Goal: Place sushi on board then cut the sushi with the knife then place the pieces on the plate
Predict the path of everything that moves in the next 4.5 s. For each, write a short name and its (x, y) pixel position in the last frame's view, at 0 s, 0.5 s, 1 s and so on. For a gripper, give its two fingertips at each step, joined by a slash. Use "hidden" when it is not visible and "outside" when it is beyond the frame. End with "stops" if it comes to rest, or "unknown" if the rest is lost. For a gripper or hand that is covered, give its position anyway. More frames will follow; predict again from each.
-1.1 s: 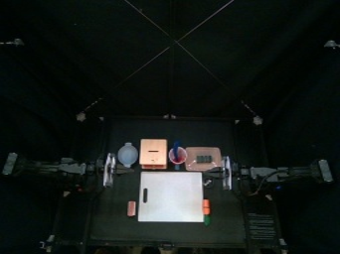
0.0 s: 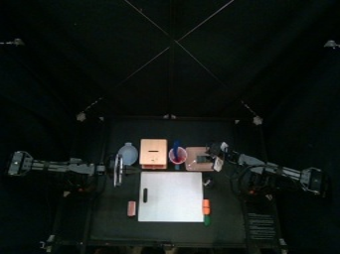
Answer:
dark green sushi roll: (204, 159) (204, 159) (204, 159) (204, 159) (204, 159) (204, 159) (203, 162) (201, 167) (199, 174) (193, 180)
robot's right gripper: (207, 158)/(209, 152) (207, 163)/(209, 151) (208, 163)/(209, 152) (208, 165)/(209, 153) (207, 165)/(209, 154) (207, 164)/(209, 156) (205, 163)/(208, 155) (203, 172)/(207, 165) (200, 178)/(206, 173) (194, 185)/(201, 181)

